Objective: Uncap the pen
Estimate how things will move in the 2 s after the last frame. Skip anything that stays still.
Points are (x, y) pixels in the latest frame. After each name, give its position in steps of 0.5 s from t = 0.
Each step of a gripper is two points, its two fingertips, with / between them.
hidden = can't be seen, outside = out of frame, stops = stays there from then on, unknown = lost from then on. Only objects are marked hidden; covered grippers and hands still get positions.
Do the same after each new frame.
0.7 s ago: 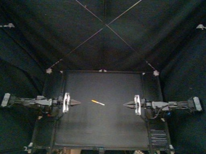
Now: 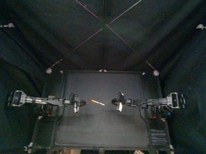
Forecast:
left gripper: (86, 102)/(86, 104) (89, 102)/(88, 105) (90, 102)/(89, 106) (93, 101)/(92, 105) (96, 102)/(95, 106)
right gripper: (112, 101)/(112, 102) (105, 102)/(103, 106) (102, 103)/(101, 105) stops

